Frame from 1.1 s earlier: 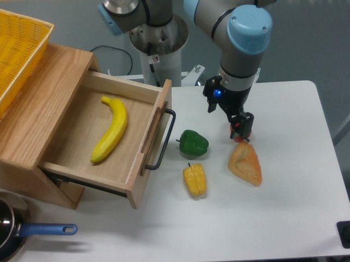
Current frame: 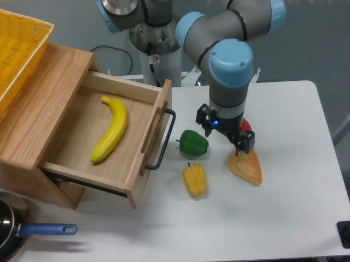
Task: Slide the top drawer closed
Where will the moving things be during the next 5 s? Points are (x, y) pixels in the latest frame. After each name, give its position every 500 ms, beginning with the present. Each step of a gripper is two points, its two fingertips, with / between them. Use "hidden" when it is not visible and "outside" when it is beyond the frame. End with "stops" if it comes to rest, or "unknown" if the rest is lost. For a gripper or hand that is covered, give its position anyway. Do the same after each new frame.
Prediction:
wooden drawer with black handle: (108, 136) (108, 136) (108, 136) (108, 136) (107, 136) (104, 135) (96, 133) (84, 130) (72, 127) (58, 123) (44, 119)
yellow banana: (113, 130) (113, 130) (113, 130) (113, 130) (112, 130) (108, 129) (101, 127) (90, 124) (79, 121) (67, 118) (55, 115)
gripper: (239, 152)/(212, 134) (226, 159)/(195, 145) (214, 154)/(184, 140) (214, 152)/(183, 139) (205, 152)/(174, 137) (200, 151)/(169, 135) (192, 151)/(161, 136) (178, 152)/(148, 137) (164, 151)/(134, 135) (150, 150)/(120, 134) (136, 148)/(106, 132)

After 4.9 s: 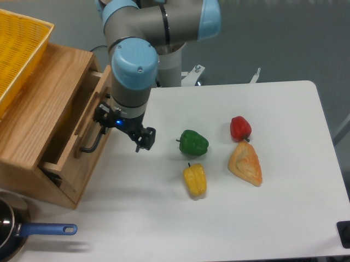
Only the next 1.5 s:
wooden drawer with black handle: (45, 120) (31, 116) (28, 115) (28, 115)
gripper: (138, 149)/(108, 132) (121, 147)/(91, 130) (117, 147)/(88, 130) (131, 149)/(100, 133)

